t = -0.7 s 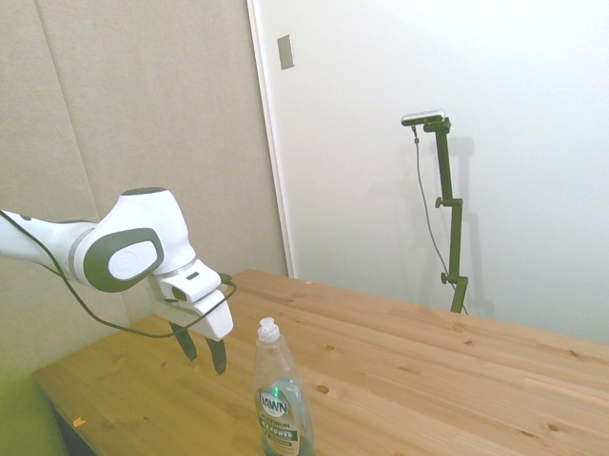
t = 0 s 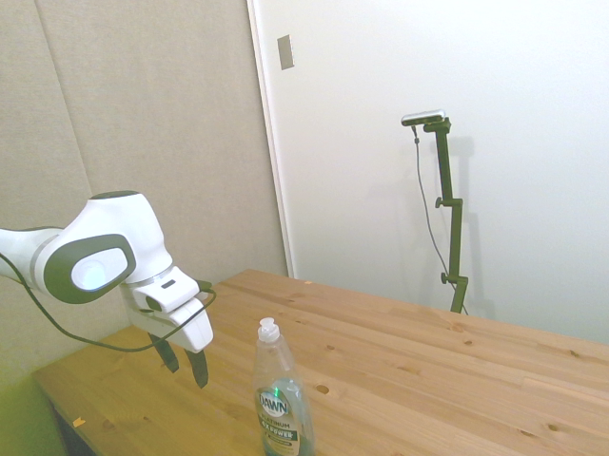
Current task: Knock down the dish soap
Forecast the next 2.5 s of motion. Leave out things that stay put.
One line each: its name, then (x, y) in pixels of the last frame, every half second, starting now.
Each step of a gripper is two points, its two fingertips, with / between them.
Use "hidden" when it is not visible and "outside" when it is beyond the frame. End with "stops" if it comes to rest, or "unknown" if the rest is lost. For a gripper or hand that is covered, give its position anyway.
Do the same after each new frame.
clear Dawn dish soap bottle: (282, 399) (282, 399) (282, 399) (293, 394) (305, 388) (312, 385)
robot gripper: (174, 371)/(203, 388) (180, 382)/(207, 401) (207, 410)/(235, 436) (245, 394)/(264, 411) (282, 378)/(292, 386) (304, 369)/(309, 371)

